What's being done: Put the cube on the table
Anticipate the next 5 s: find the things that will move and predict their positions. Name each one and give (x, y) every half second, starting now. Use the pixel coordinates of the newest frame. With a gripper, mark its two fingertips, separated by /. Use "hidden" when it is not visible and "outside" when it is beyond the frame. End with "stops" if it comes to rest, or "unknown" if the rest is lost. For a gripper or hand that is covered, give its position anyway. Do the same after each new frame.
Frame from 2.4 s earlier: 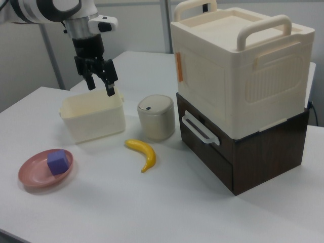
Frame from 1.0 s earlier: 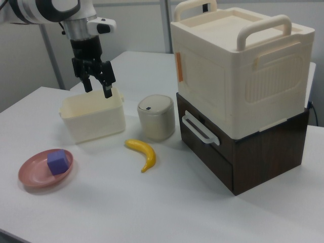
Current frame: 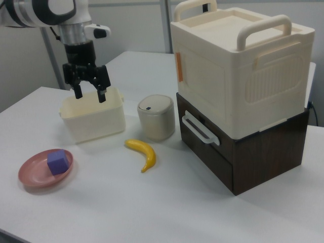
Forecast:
purple cube: (58, 162) (58, 162) (58, 162) (58, 162) (58, 162) (58, 162) (58, 162) (58, 162) (60, 162) (61, 162) (64, 149)
gripper: (102, 102)/(81, 99) (96, 105)/(75, 102) (76, 111)/(55, 109) (49, 129)/(31, 129) (62, 146)/(44, 149) (68, 152)/(51, 159) (55, 155)/(37, 162) (59, 158)/(41, 165) (66, 158)/(50, 165) (67, 162)/(56, 166) (65, 152)/(56, 156)

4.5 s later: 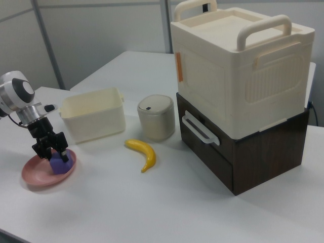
purple cube: (61, 161) (64, 148) (75, 148) (89, 155) (94, 159) stops
gripper: (67, 162)/(56, 166) (66, 151)/(56, 154) (88, 142)/(80, 144) (99, 145)/(89, 147) (101, 143)/(88, 146) (110, 134)/(98, 135) (119, 112)/(106, 109) (131, 103)/(115, 94) (136, 103)/(119, 93) (134, 102)/(117, 91) (132, 98)/(112, 89)

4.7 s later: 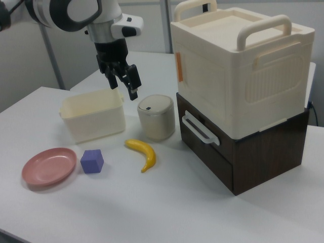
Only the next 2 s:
gripper: (134, 98)/(116, 89) (131, 97)/(110, 89) (127, 96)/(105, 90) stops

